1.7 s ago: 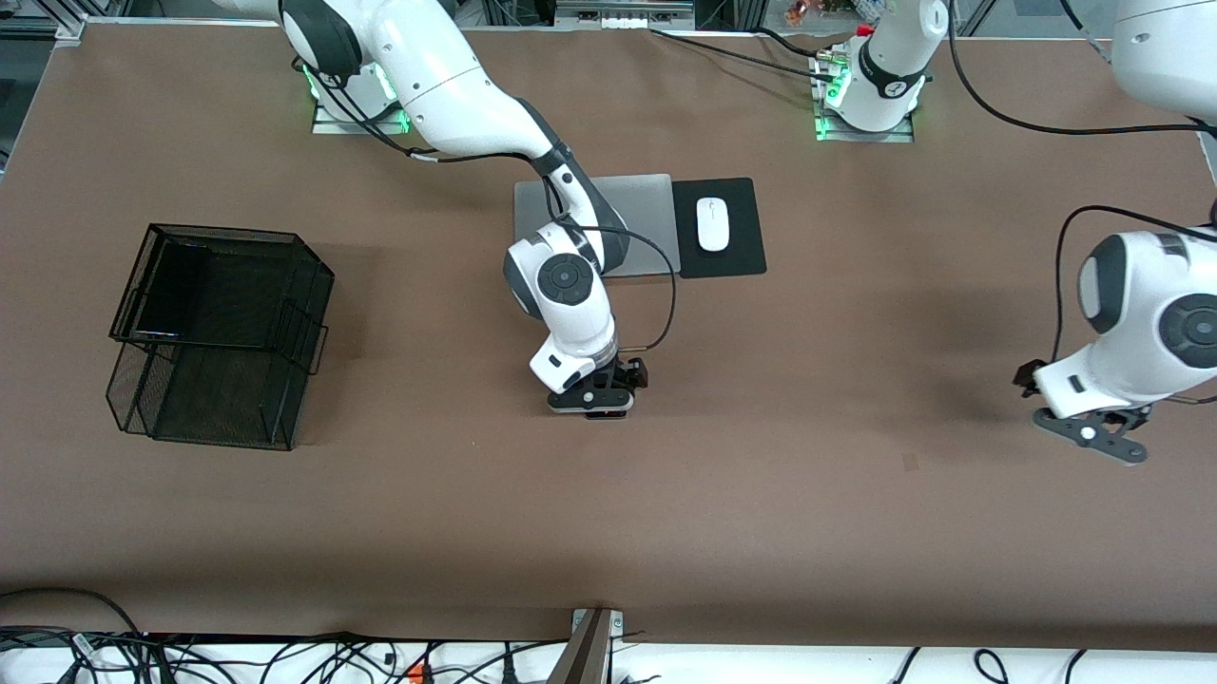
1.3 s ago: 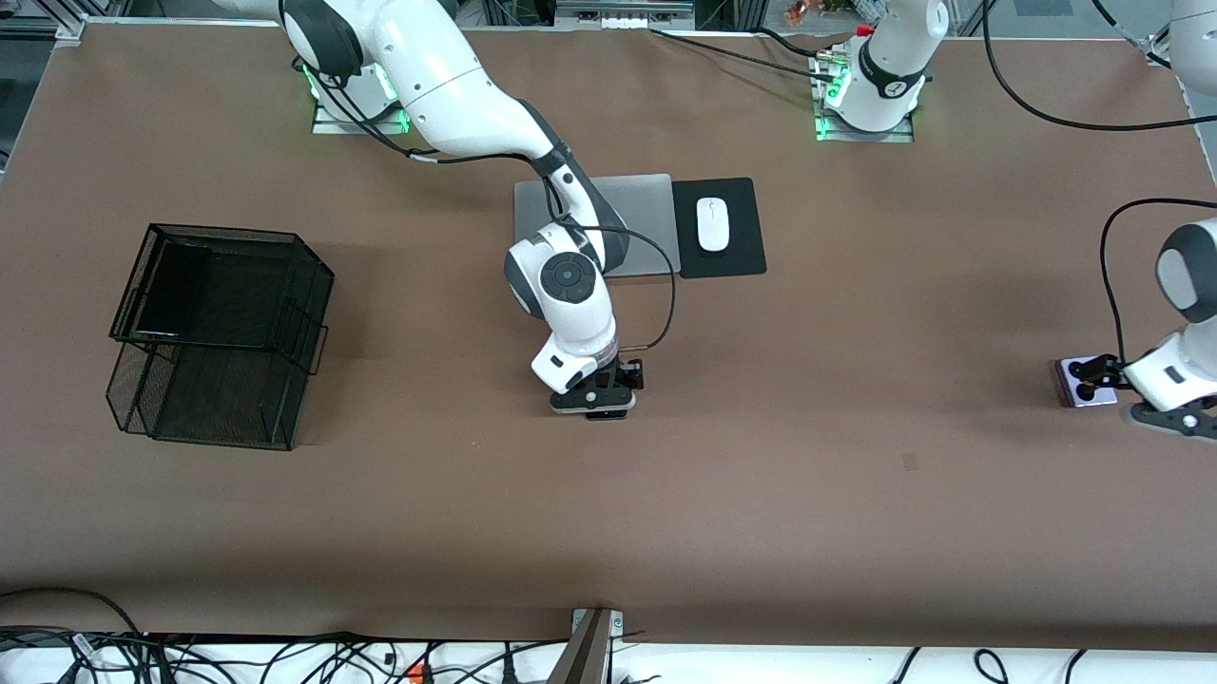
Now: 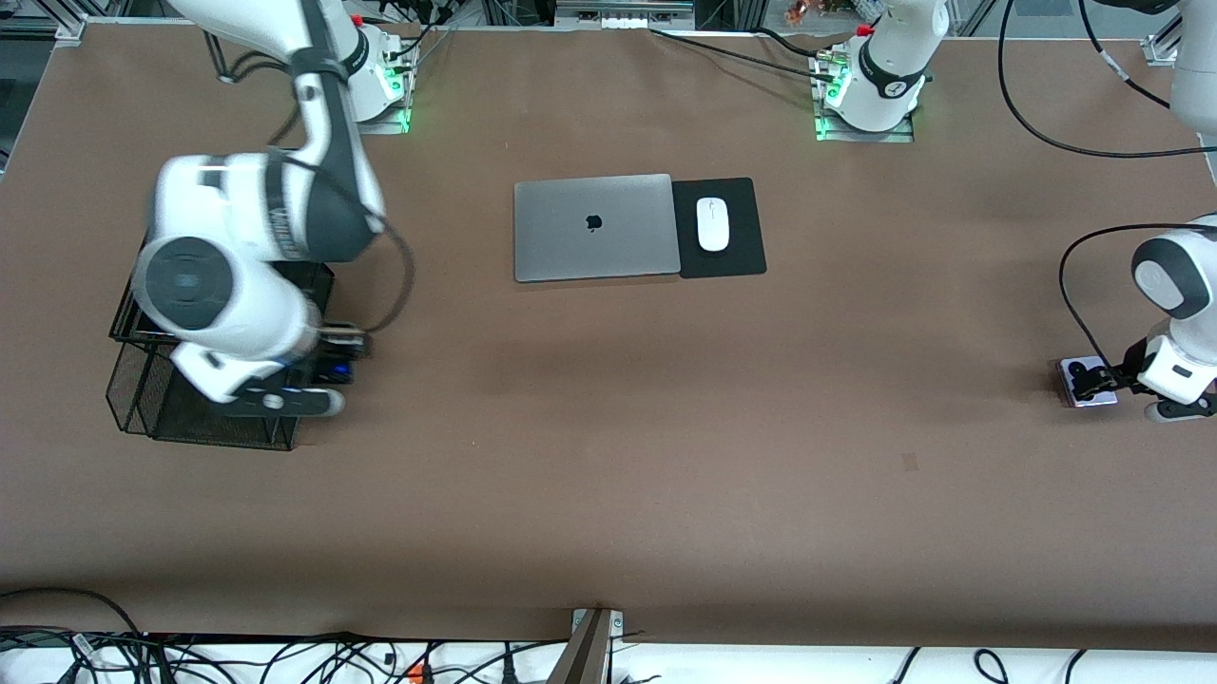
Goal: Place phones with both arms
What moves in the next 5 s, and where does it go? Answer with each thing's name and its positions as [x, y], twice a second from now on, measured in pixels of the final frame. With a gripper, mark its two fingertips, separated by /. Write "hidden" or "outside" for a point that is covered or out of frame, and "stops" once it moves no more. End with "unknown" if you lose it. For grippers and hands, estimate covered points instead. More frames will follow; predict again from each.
lavender folded phone: [1088, 382] [1088, 382] [1088, 382] [1088, 382] [1088, 382] [1092, 386] [1103, 395] [1105, 407] [1043, 435] [968, 446] [877, 437]
robot's left gripper: [1079, 396]/[1131, 389] [1061, 396]/[1111, 389] [1065, 394]/[1115, 386] [1067, 391]/[1115, 382] [1065, 394]/[1111, 385] [1068, 394]/[1111, 387] [1072, 400]/[1115, 393] [1083, 418]/[1129, 411] [1021, 448]/[1068, 443] [939, 457]/[985, 451] [859, 448]/[905, 442]
robot's right gripper: [298, 353]/[354, 355] [201, 299]/[253, 302] [209, 284]/[258, 289] [209, 285]/[256, 291] [207, 295]/[254, 301] [210, 301]/[266, 308] [183, 309]/[247, 314] [199, 308]/[261, 314] [205, 309]/[268, 314] [215, 319]/[275, 326] [198, 320]/[262, 325]

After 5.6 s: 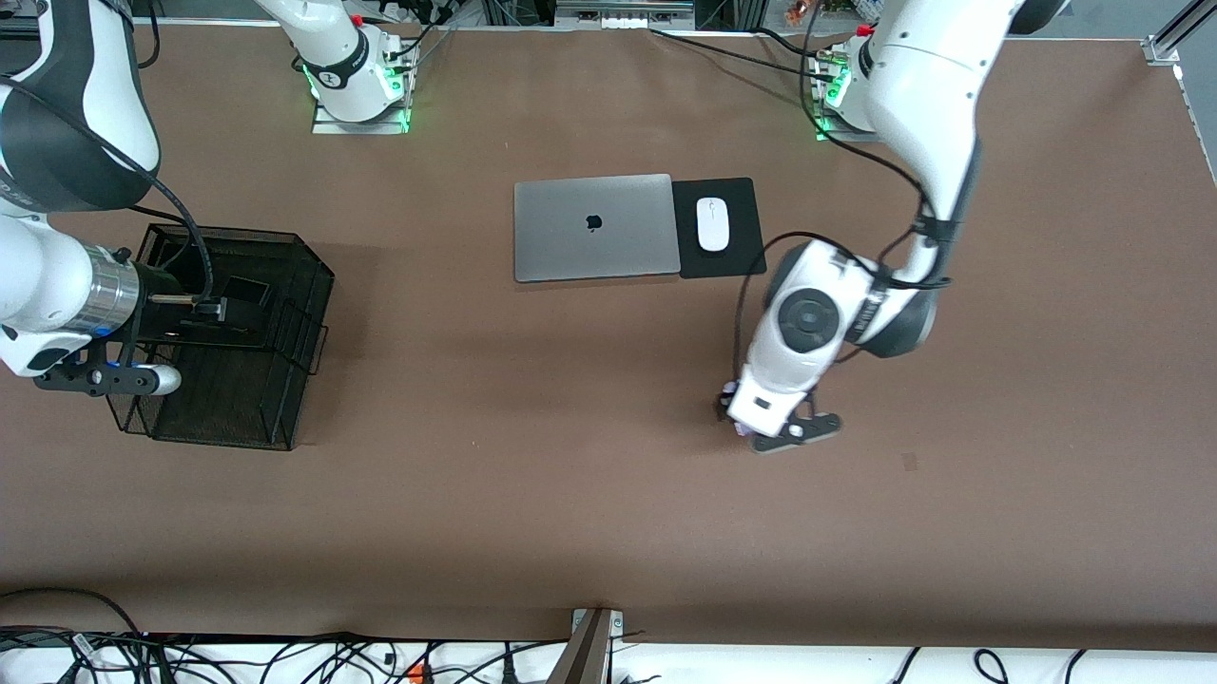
lavender folded phone: [749, 408] hidden hidden hidden hidden hidden [582, 376] stops
robot's left gripper: [728, 415]/[773, 403] [646, 399]/[690, 390] [578, 387]/[623, 387] [560, 376]/[603, 380] [557, 379]/[603, 383] [570, 389]/[620, 390] [633, 384]/[689, 384] [784, 390]/[849, 389] [928, 369]/[1005, 373] [1013, 317]/[1096, 322] [1040, 247]/[1127, 252]
robot's right gripper: [196, 320]/[261, 324] [198, 321]/[263, 324] [198, 324]/[263, 327] [197, 324]/[262, 328] [197, 326]/[263, 330] [198, 327]/[263, 330] [200, 320]/[265, 323] [215, 320]/[280, 323] [356, 316]/[421, 324] [477, 330]/[536, 334] [560, 355]/[613, 358]

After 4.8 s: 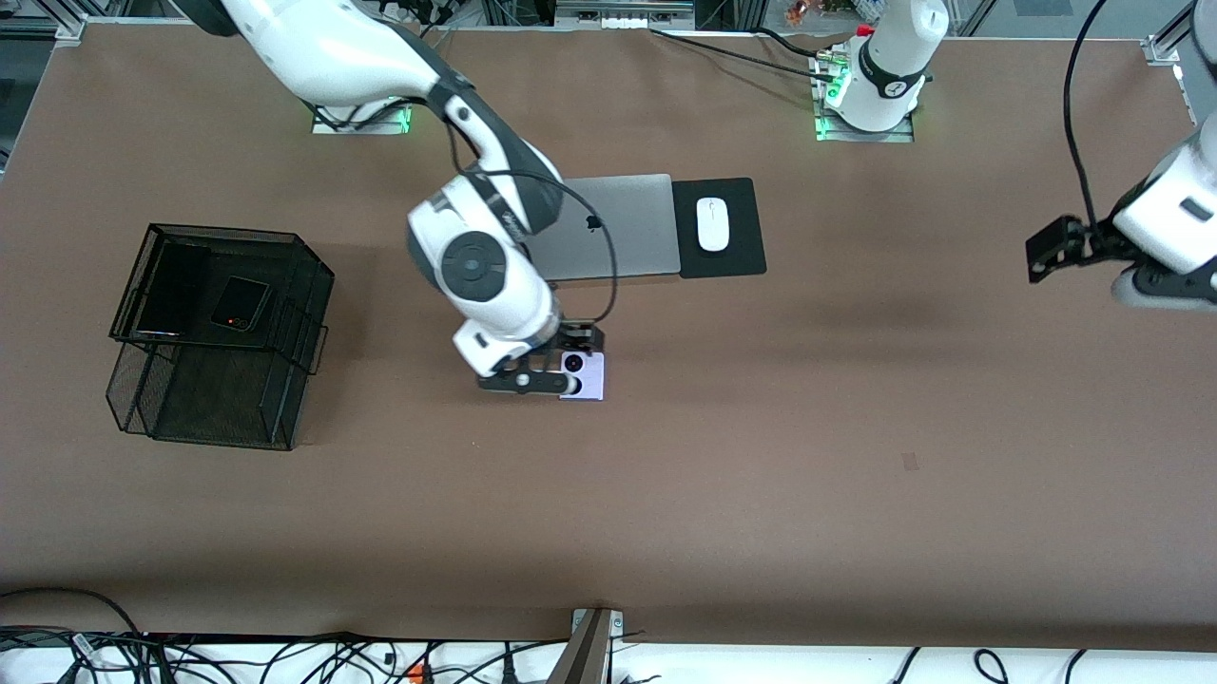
lavender folded phone: [582, 376] [582, 376] [582, 376] [582, 376] [582, 376] [582, 376] [574, 380] [457, 391] [273, 378] [212, 381] [206, 388]
robot's left gripper: [1033, 274]/[1119, 279] [1044, 224]/[1131, 229] [1055, 205]/[1140, 213] [1046, 197]/[1130, 206] [1037, 204]/[1118, 213] stops
robot's right gripper: [534, 349]/[588, 352] [552, 365]/[604, 366] [546, 366]/[596, 366] [555, 372]/[604, 372] [556, 373]/[604, 373] [560, 378]/[605, 378] [557, 381]/[599, 379] [442, 398]/[493, 399] [217, 374]/[275, 374] [182, 381]/[235, 380] [179, 387]/[229, 388]

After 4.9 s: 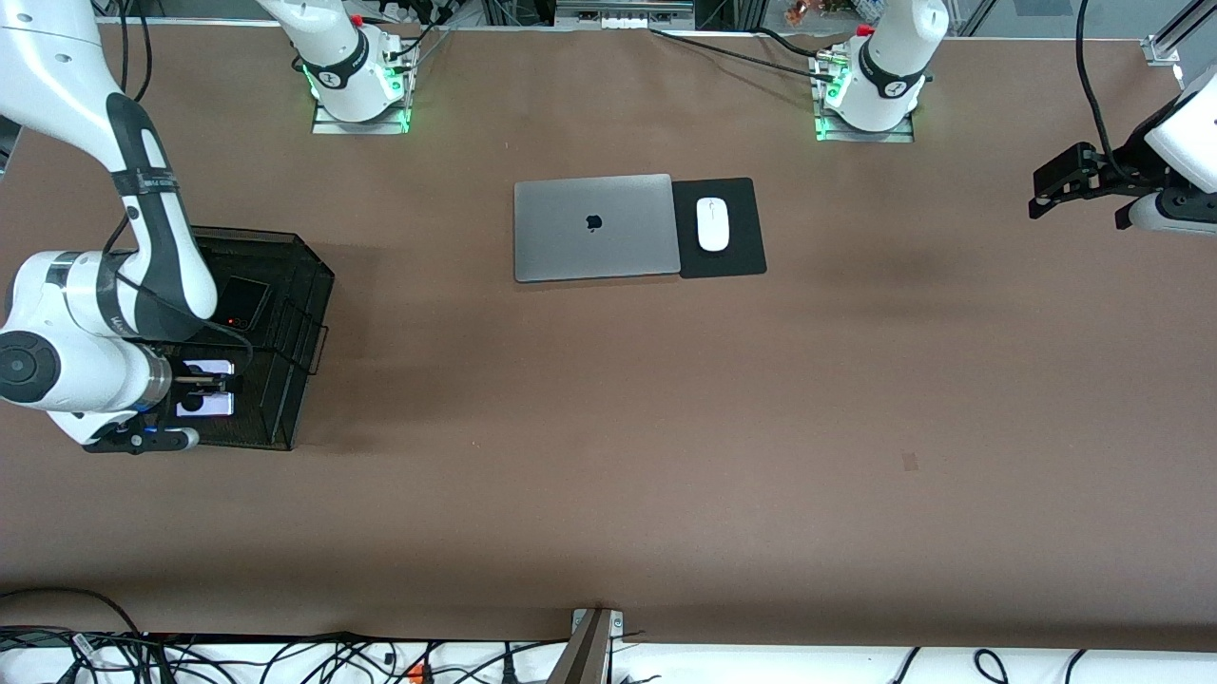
robot's right gripper: [182, 387]/[233, 387] [186, 387]/[234, 388] [165, 400]/[222, 402] [142, 375]/[205, 377] [128, 327]/[197, 326] [127, 289]/[201, 291] [141, 289]/[211, 295] [154, 300]/[222, 305] stops

